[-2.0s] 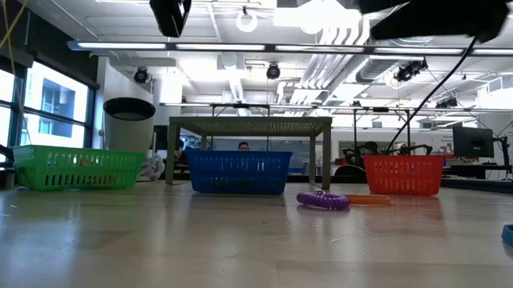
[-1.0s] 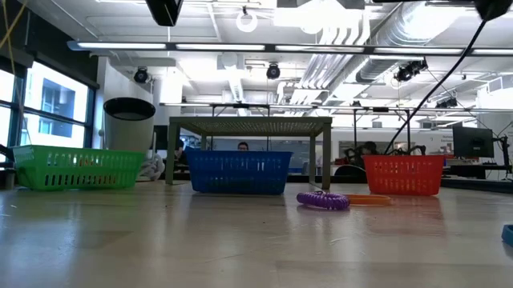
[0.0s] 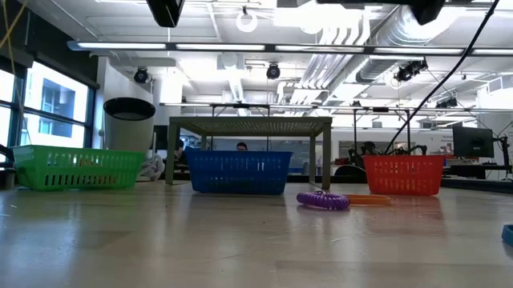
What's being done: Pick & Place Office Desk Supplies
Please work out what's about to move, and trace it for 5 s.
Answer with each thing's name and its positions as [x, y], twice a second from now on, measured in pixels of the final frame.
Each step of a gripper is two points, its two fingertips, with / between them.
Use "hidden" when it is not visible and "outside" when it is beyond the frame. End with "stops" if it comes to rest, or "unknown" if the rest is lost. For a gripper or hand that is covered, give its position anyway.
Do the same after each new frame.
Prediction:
robot's right gripper: outside outside outside outside [412, 12]/[412, 12] [376, 54]/[375, 55] outside outside outside outside outside

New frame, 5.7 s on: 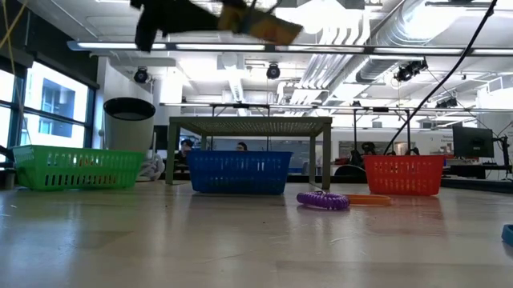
yellow and green crayon box: [259, 24] [251, 77] [227, 145] [224, 175] [229, 196] stops
blue rubber band: [260, 8] [254, 54] [261, 48] [258, 48] [271, 40] [288, 46] [321, 45] [359, 46] [397, 80] [417, 129] [418, 167]
robot's left gripper: [233, 25]/[244, 6] [226, 92]/[239, 81] [213, 109]/[232, 98] [221, 83]/[238, 70] [219, 54]/[232, 36] [217, 51]/[227, 28] [218, 57]/[224, 27] [207, 71]/[209, 43] [207, 72]/[209, 44] [204, 72]/[206, 42] [202, 72]/[203, 40]
robot's right gripper: outside [256, 37]/[256, 37] [255, 44]/[255, 44] [259, 37]/[259, 37] [269, 24]/[269, 24] [285, 29]/[285, 29] [318, 43]/[318, 43] [351, 29]/[351, 29] [401, 67]/[401, 67] [411, 124]/[412, 124] [400, 141]/[404, 139]

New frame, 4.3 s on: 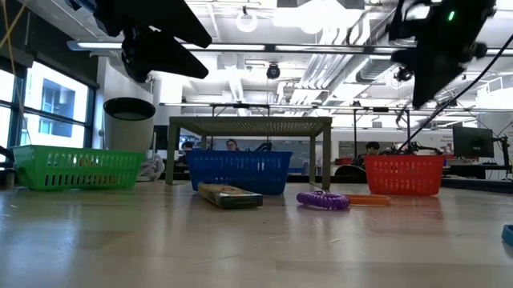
blue rubber band: [417, 114] [418, 152] [418, 182] stops
robot's left gripper: [206, 72]/[209, 44] [203, 72]/[204, 41] [202, 72]/[203, 40] [201, 69]/[197, 38] [175, 101]/[161, 81] [184, 145]/[161, 131] [188, 150]/[181, 122] [195, 139]/[195, 96] [219, 120]/[194, 91] [240, 122]/[201, 112] [242, 169]/[199, 170]
robot's right gripper: [415, 103]/[415, 103] [403, 139]/[403, 139] [391, 138]/[400, 134] [381, 96]/[388, 97] [397, 20]/[398, 29] [397, 18]/[398, 27] [398, 17]/[398, 27] [399, 12]/[398, 22] outside/[393, 8] outside/[395, 5] outside/[397, 2]

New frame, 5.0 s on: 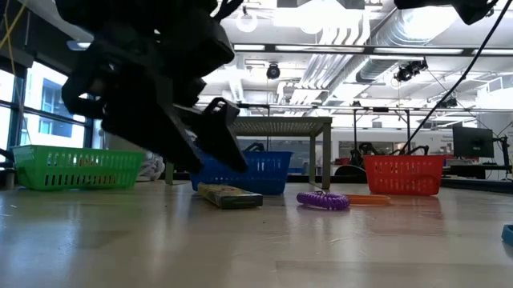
yellow and green crayon box: [229, 196] [229, 196] [228, 196] [224, 196] [216, 197] [212, 198] stops
robot's left gripper: [242, 169]/[199, 170] [250, 173]/[214, 178] [228, 199]/[199, 204] [221, 201]/[191, 206] [209, 205]/[192, 196] [208, 199]/[184, 207] [212, 199]/[197, 216] [191, 232]/[170, 261] [169, 245]/[151, 279] [170, 253]/[155, 286] [169, 254]/[162, 272]
robot's right gripper: outside/[397, 2] outside/[397, 1] outside/[399, 1] outside/[399, 1] outside/[399, 1] outside/[399, 1] outside/[399, 1] outside/[402, 1] outside stops

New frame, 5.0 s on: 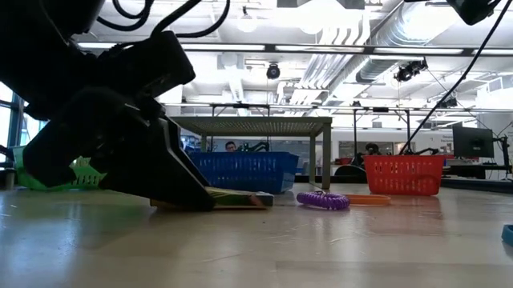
yellow and green crayon box: [212, 198] [180, 170] [226, 110] hidden hidden hidden hidden hidden hidden hidden hidden
robot's left gripper: [169, 254]/[162, 272] [180, 176]/[175, 183] [224, 110]/[224, 106] [249, 117]/[250, 114] [245, 133]/[250, 133] [258, 88]/[262, 85] [236, 73]/[230, 63] [204, 71]/[188, 46] [201, 89]/[184, 61] [204, 92]/[185, 63] [203, 89]/[183, 59]
robot's right gripper: outside outside outside outside outside outside outside outside outside outside [384, 98]/[374, 102]

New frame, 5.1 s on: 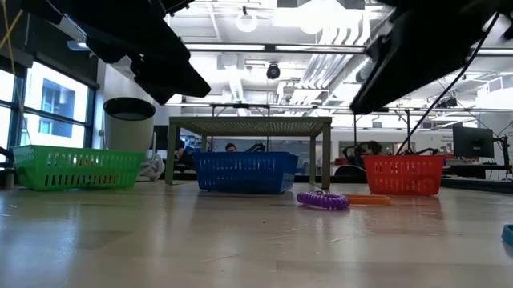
orange rubber band: [364, 200] [364, 200] [363, 200] [360, 200] [356, 200] [353, 198] [353, 198] [354, 198] [364, 178] [385, 145] [403, 139]
robot's left gripper: [205, 90]/[185, 60] [203, 92]/[183, 62] [204, 93]/[184, 64] [194, 154]/[173, 139] [197, 154]/[177, 138] [197, 155]/[176, 139] [197, 155]/[176, 139] [188, 156]/[162, 137] [188, 157]/[163, 136] [188, 157]/[163, 136] [191, 156]/[168, 136]
robot's right gripper: [361, 110]/[355, 111] [359, 153]/[359, 152] [352, 193]/[353, 189] [343, 202]/[346, 196] [335, 197]/[338, 191] [324, 194]/[327, 189] [339, 206]/[342, 201] [348, 216]/[348, 216] [357, 190]/[357, 190] [407, 106]/[407, 106] [407, 100]/[407, 100]

